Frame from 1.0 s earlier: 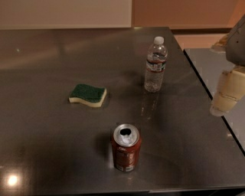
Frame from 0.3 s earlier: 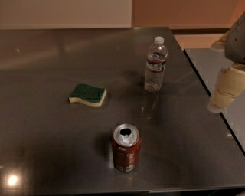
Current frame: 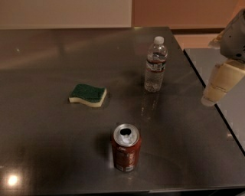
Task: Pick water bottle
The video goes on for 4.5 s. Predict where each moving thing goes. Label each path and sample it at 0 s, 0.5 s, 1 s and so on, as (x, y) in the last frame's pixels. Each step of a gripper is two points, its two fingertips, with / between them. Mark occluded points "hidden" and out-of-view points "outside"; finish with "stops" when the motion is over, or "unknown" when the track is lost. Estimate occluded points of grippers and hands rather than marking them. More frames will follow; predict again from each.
clear plastic water bottle: (155, 66) (155, 66) (155, 66) (155, 66) (155, 66) (155, 66) (155, 66) (156, 62) (156, 54) (156, 45)
robot gripper: (207, 102)/(210, 45) (195, 92)/(203, 42) (181, 83)/(194, 40) (171, 78)/(187, 40) (163, 74)/(181, 40) (157, 72)/(172, 42) (151, 70)/(162, 46) (152, 62)/(156, 51) (152, 55)/(156, 44) (152, 45)/(156, 34)

